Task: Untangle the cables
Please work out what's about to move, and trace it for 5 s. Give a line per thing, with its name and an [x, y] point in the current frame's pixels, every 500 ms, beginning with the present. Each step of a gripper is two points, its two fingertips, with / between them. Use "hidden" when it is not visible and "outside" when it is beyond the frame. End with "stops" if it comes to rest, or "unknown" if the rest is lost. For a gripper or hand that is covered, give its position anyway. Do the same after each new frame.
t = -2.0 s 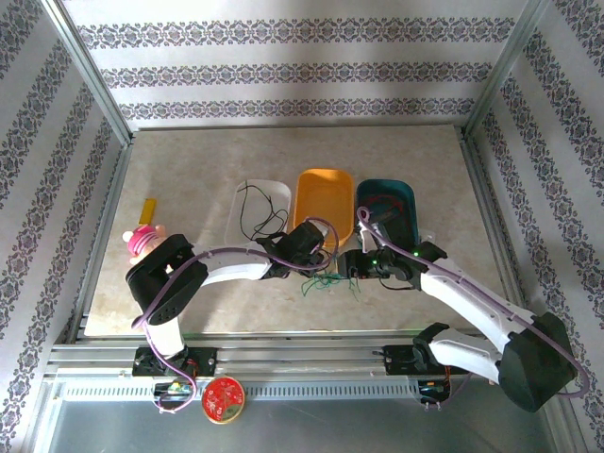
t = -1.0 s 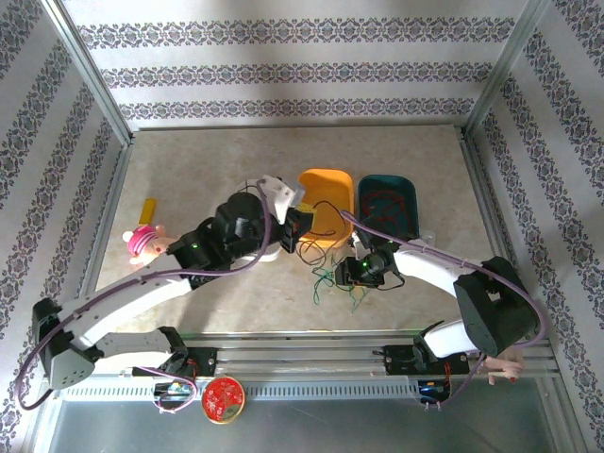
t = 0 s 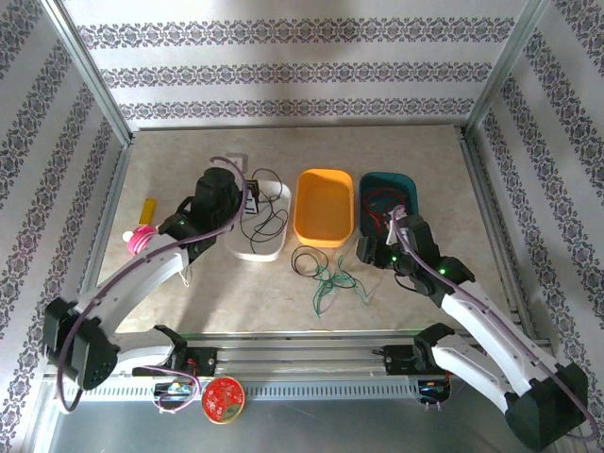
black cable: [311, 261] [311, 261] [311, 261] [311, 261] [311, 255] [312, 244] [312, 232] [305, 220] [304, 218] [305, 220] [307, 224]
green cable: [343, 280] [343, 280] [343, 280] [343, 280] [341, 278] [336, 275] [332, 272] [315, 271] [311, 270] [302, 271] [289, 273]
green cable: [327, 288] [327, 288] [327, 288] [327, 288] [326, 288] [323, 287] [320, 287] [313, 284] [311, 283] [302, 283] [287, 284]
robot's left gripper: [254, 182]/[254, 182] [236, 209]/[264, 208] [291, 242]/[312, 255] [296, 243]/[316, 253] [290, 250]/[309, 259] [297, 259]/[297, 259] [294, 219]/[294, 219] [271, 191]/[271, 191] [286, 200]/[286, 200] [276, 189]/[276, 189] [246, 166]/[246, 166]
robot's right gripper: [360, 245]/[375, 247] [359, 246]/[375, 248] [359, 249]/[375, 252] [360, 248]/[376, 252] [362, 248]/[377, 251] [364, 247]/[380, 251] [369, 243]/[385, 248] [365, 245]/[381, 249] [319, 276]/[333, 274] [314, 287]/[328, 283] [317, 286]/[331, 284]

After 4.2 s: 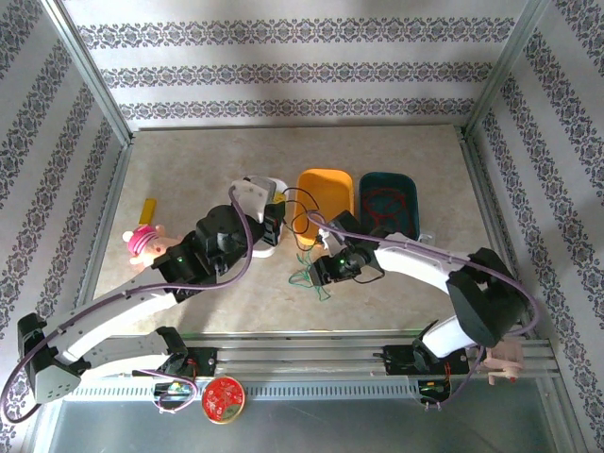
black cable: [304, 218] [306, 221] [308, 225] [311, 228] [261, 209] [259, 219] stops
green cable: [311, 270] [297, 272] [283, 274] [270, 276] [260, 277] [260, 274] [260, 274] [263, 273] [266, 273] [288, 266] [302, 260]
green cable: [311, 282] [296, 283] [281, 284] [265, 285] [260, 289] [261, 288] [261, 288] [263, 288] [265, 288] [282, 290] [288, 280]
robot's left gripper: [283, 197]/[283, 197] [269, 183]/[269, 183] [244, 162]/[244, 162] [287, 190]/[287, 190] [246, 174]/[246, 174] [242, 189]/[243, 189] [232, 189]/[261, 193] [217, 263]/[246, 262] [240, 281]/[255, 278] [264, 267]/[264, 267] [288, 253]/[288, 253]
robot's right gripper: [314, 280]/[328, 277] [316, 288]/[330, 284] [318, 286]/[331, 283] [340, 256]/[355, 255] [364, 246]/[381, 248] [362, 248]/[378, 249] [351, 257]/[368, 256] [347, 259]/[363, 257] [346, 259]/[363, 257] [343, 258]/[359, 256] [317, 268]/[330, 261]

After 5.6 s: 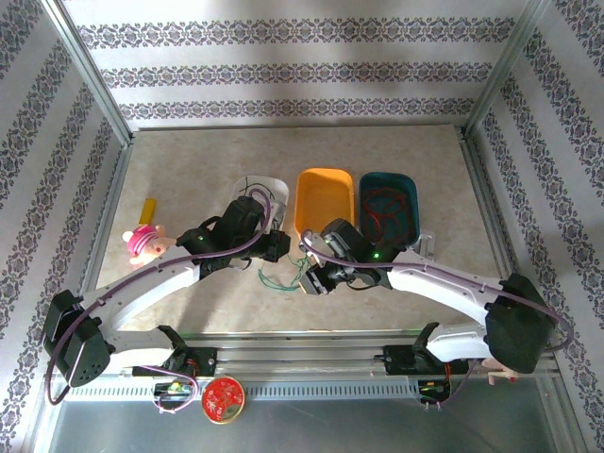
green cable: [303, 259] [304, 255] [304, 248] [303, 249] [302, 252] [304, 248] [304, 248] [307, 241] [317, 235] [324, 243] [327, 220]
robot's left gripper: [289, 243]/[289, 243] [289, 241]/[289, 241] [287, 236]/[287, 236] [288, 235]/[288, 235] [288, 236]/[288, 236] [289, 237]/[289, 237] [290, 234]/[290, 234] [278, 236]/[278, 236] [280, 240]/[280, 240] [301, 253]/[301, 253] [301, 247]/[301, 247]
robot's right gripper: [302, 284]/[307, 279] [306, 275]/[315, 268] [304, 288]/[315, 277] [307, 270]/[308, 269] [305, 262]/[313, 257] [306, 269]/[315, 262] [310, 268]/[311, 268] [324, 246]/[324, 246] [363, 210]/[363, 210] [333, 227]/[333, 227] [353, 204]/[353, 204]

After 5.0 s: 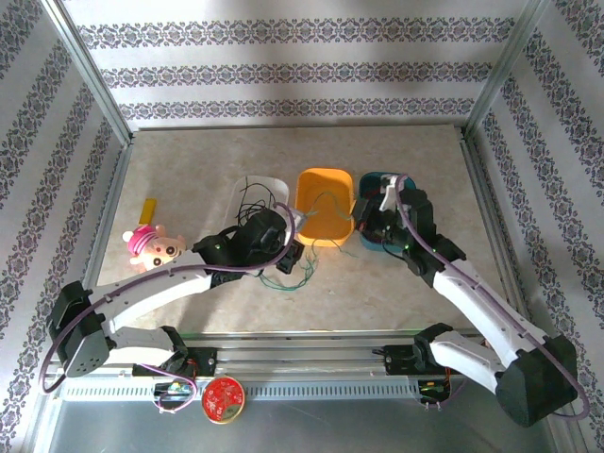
green cable: [287, 277] [287, 277] [287, 277] [287, 277] [287, 277] [287, 277] hidden hidden [284, 278] [308, 232] [323, 201]
robot's left gripper: [301, 247]/[301, 247] [277, 230]/[277, 230] [277, 234]/[277, 234] [292, 216]/[292, 216] [311, 205]/[318, 205] [285, 200]/[315, 204] [284, 262]/[308, 276] [287, 284]/[295, 292] [307, 282]/[307, 282] [329, 217]/[329, 217] [343, 184]/[343, 184]
robot's right gripper: [352, 205]/[352, 205] [352, 190]/[352, 190] [331, 185]/[345, 187] [363, 186]/[379, 188] [372, 208]/[388, 210] [347, 242]/[362, 240] [352, 238]/[367, 239] [354, 237]/[369, 238] [383, 229]/[397, 234] [374, 235]/[388, 240] [370, 235]/[384, 239]

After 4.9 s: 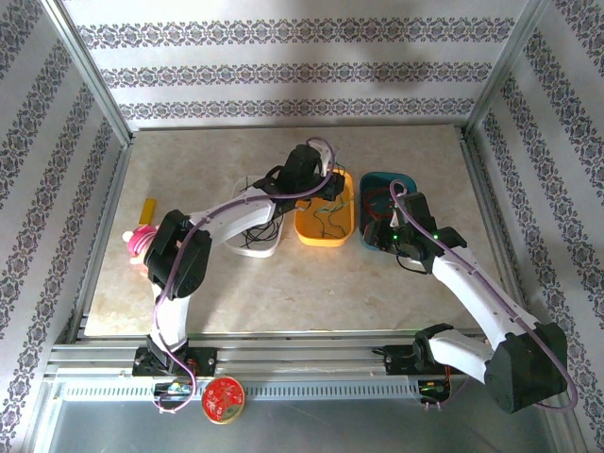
green cable: [324, 199] [321, 210] stops
robot's left gripper: [343, 182]/[343, 182] [332, 187]/[344, 189] [337, 194]/[351, 197] [346, 200]/[356, 203] [347, 202]/[353, 204] [350, 202]/[351, 203] [349, 199]/[349, 199] [338, 194]/[348, 199] [330, 201]/[341, 208] [324, 203]/[336, 212] [329, 207]/[336, 213]

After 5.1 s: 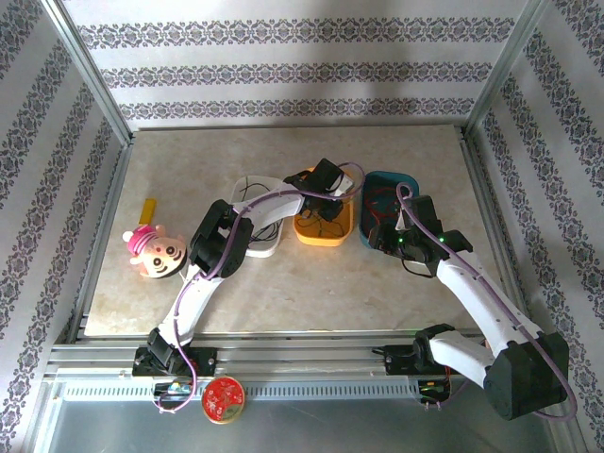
robot's left gripper: [331, 207]/[335, 210] [337, 203]/[337, 203] [325, 197]/[325, 197] [319, 183]/[338, 187] [250, 191]/[277, 190] [181, 247]/[216, 237] [152, 236]/[187, 226] [151, 240]/[184, 232] [157, 222]/[190, 215] [169, 211]/[202, 207] [174, 211]/[206, 209]
robot's right gripper: [374, 238]/[388, 243] [374, 238]/[388, 243] [374, 238]/[388, 243] [374, 238]/[389, 242] [395, 233]/[410, 239] [415, 225]/[437, 233] [404, 219]/[438, 223] [400, 212]/[433, 216] [400, 207]/[432, 210] stops

